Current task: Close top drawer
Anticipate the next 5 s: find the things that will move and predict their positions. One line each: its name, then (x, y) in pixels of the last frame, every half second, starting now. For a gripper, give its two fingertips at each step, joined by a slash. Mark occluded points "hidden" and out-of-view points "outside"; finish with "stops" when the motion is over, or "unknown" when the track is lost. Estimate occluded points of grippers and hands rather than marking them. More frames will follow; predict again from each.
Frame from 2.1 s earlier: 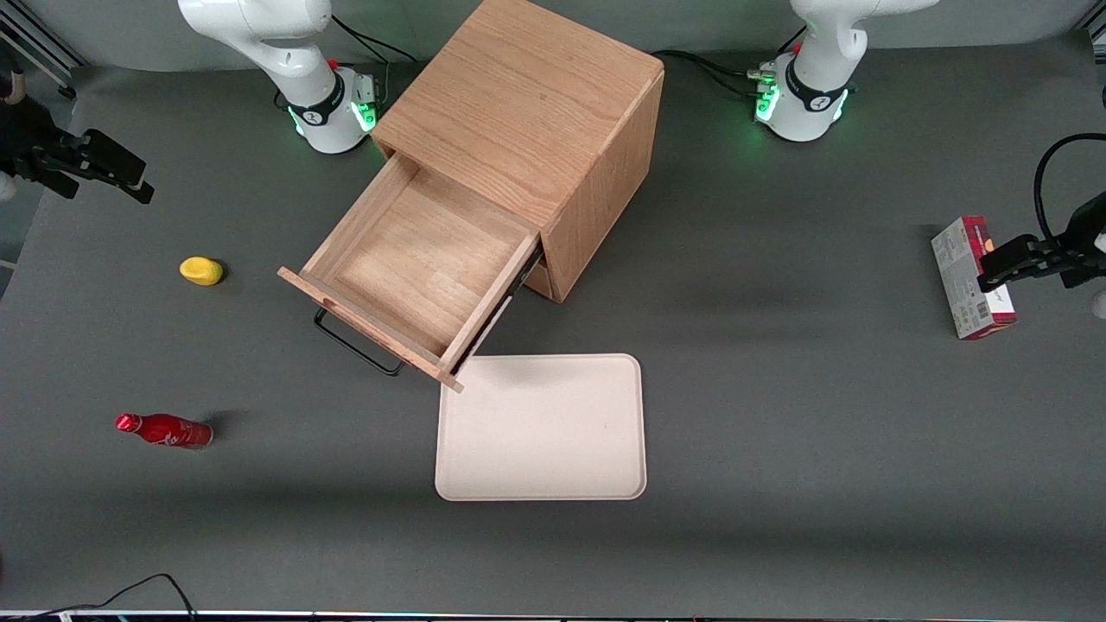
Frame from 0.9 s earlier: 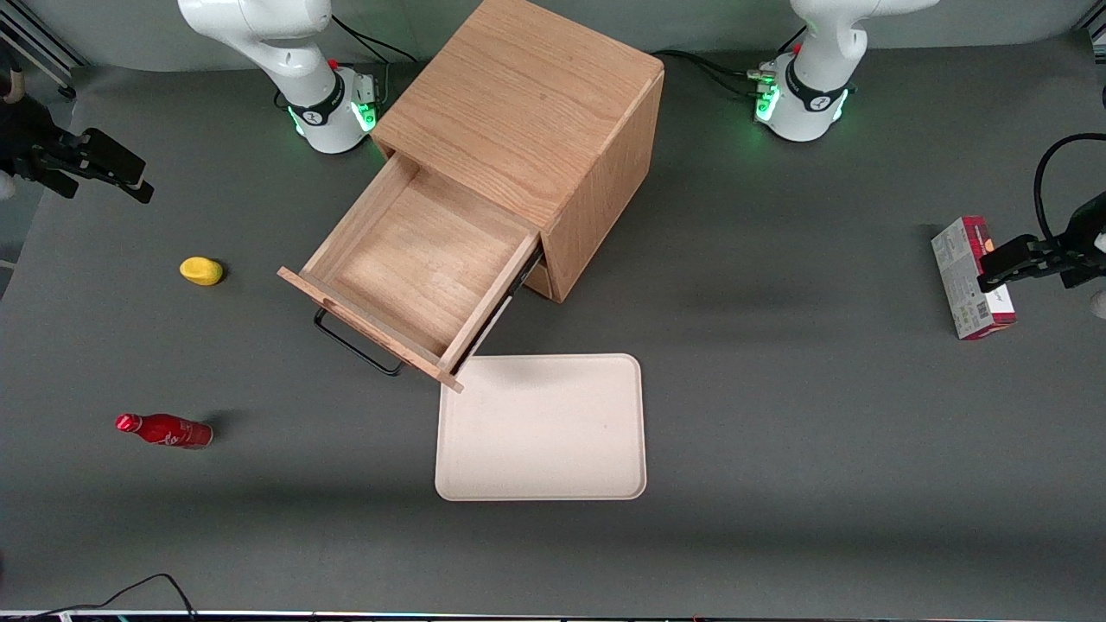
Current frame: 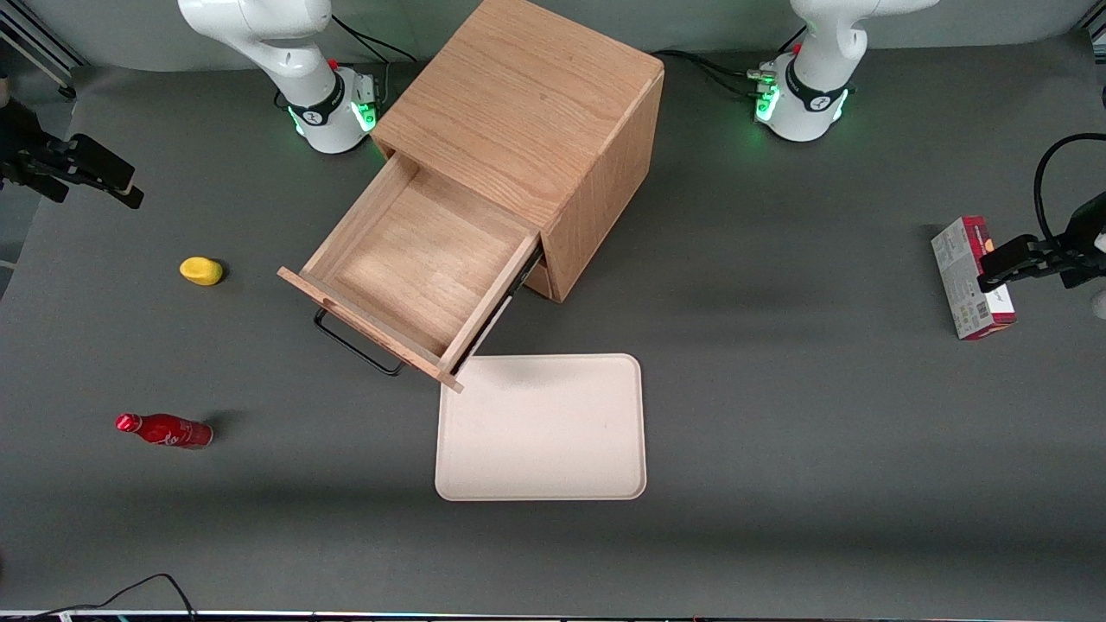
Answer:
gripper: (70, 197)/(139, 203) (58, 194)/(129, 199) (62, 189)/(133, 194) (62, 187)/(134, 192) (86, 201)/(161, 201) (147, 272)/(221, 264) (170, 271)/(242, 233) (193, 300)/(246, 240) (212, 287)/(254, 225) (226, 305)/(258, 248) (238, 328)/(275, 274)

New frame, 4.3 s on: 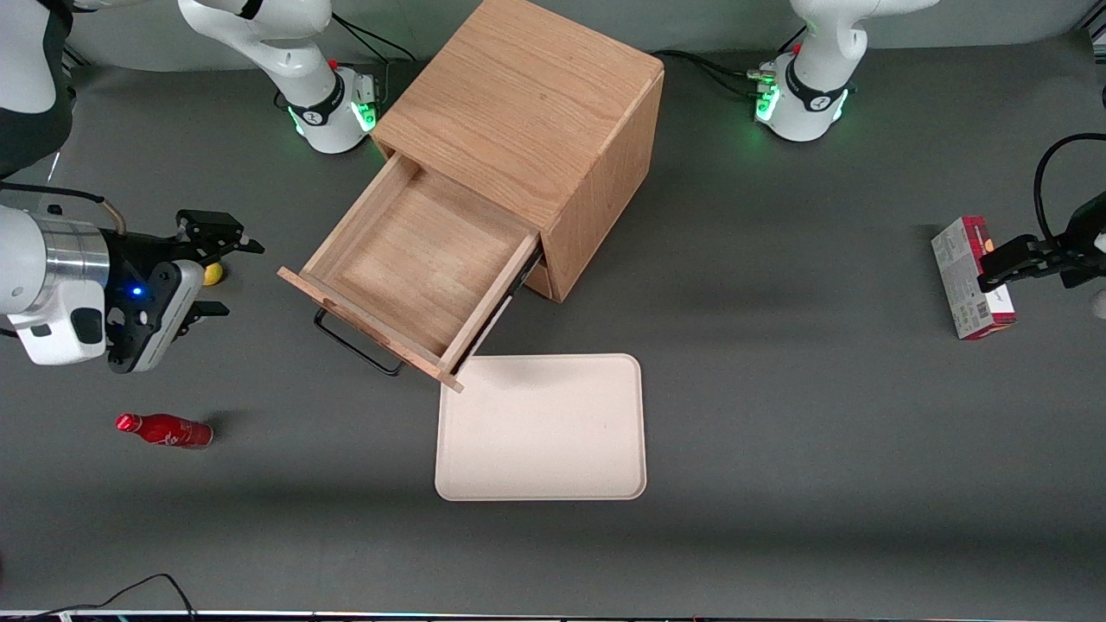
wooden top drawer: (420, 266) (420, 266) (420, 266) (420, 266) (421, 265) (422, 263) (434, 246) (452, 223) (469, 200) (486, 180) (500, 161)
gripper: (228, 306)/(260, 248) (222, 310)/(258, 254) (287, 363)/(320, 318) (312, 371)/(347, 333) (326, 378)/(361, 343) (332, 377)/(367, 343) (350, 357)/(385, 323) (367, 327)/(402, 294) (380, 298)/(416, 266) (395, 274)/(431, 243) (413, 248)/(450, 218)

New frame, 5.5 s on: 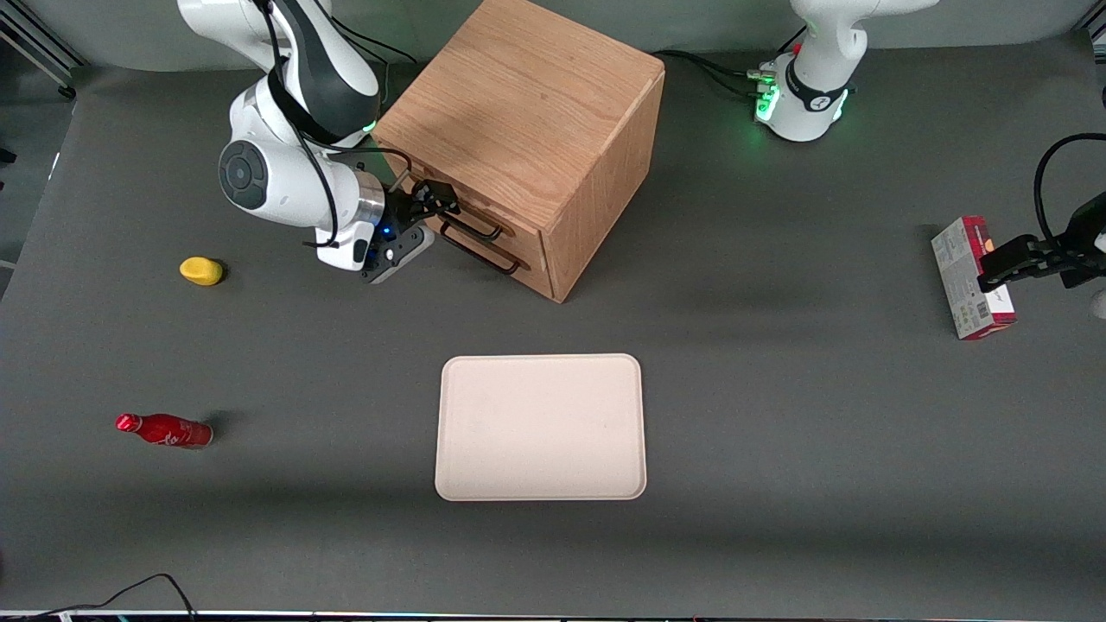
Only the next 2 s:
gripper: (419, 238)/(457, 209) (415, 243)/(454, 211) (317, 228)/(369, 189) (100, 133)/(180, 131) (55, 151)/(129, 157)

